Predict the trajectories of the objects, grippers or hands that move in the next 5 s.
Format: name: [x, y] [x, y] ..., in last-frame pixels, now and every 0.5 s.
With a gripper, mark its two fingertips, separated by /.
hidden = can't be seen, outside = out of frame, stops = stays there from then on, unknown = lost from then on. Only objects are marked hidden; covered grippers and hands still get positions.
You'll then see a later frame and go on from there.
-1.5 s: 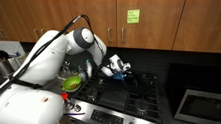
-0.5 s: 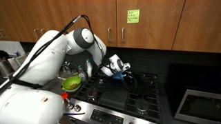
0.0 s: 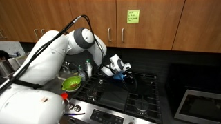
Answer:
gripper: [133, 83]/[132, 83] [135, 84]/[132, 83] [133, 83]/[132, 83] [131, 83]/[131, 83] [122, 81]/[122, 81] [121, 83]/[121, 83] [127, 95]/[127, 95] [128, 96]/[127, 95] [129, 94]/[126, 92] [128, 84]/[122, 83] [125, 80]/[119, 80]

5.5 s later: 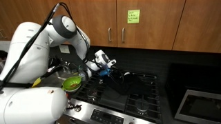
black cloth garment: [127, 84] [127, 84] [127, 84] [127, 85] [126, 85] [125, 87] [124, 88] stops
gripper: [121, 79]/[116, 79] [126, 81]/[120, 82] [128, 84]/[124, 85] [126, 85]/[126, 85] [125, 88]/[124, 88] [123, 94]/[123, 94] [121, 98]/[120, 97] [123, 94]/[119, 93] [121, 80]/[116, 80] [119, 79]/[114, 79] [123, 83]/[118, 83]

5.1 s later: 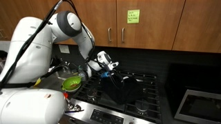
gripper: [123, 83]/[119, 83] [126, 85]/[122, 85] [129, 87]/[125, 86] [129, 88]/[125, 87] [130, 89]/[125, 89] [129, 91]/[127, 90] [128, 91]/[128, 91] [129, 90]/[127, 90] [130, 90]/[128, 90] [130, 91]/[129, 91] [127, 92]/[126, 92]

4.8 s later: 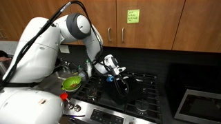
black cloth garment: [123, 89] [123, 89] [123, 90] [123, 90] [124, 90] [124, 90] [124, 91] [123, 92] [123, 93] [123, 94] [122, 95]
gripper: [128, 92]/[128, 92] [125, 91]/[125, 91] [122, 91]/[122, 91] [118, 93]/[118, 93] [115, 94]/[114, 94] [113, 94]/[113, 94] [114, 96]/[114, 96] [116, 99]/[116, 99] [113, 105]/[113, 105] [110, 111]/[110, 111] [109, 118]/[109, 117]

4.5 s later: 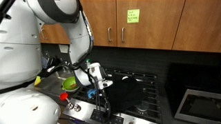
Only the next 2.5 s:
gripper: [110, 110]/[110, 110] [109, 118]/[109, 117] [110, 118]/[109, 116] [111, 116]/[109, 113] [112, 111]/[109, 108] [112, 104]/[108, 100]

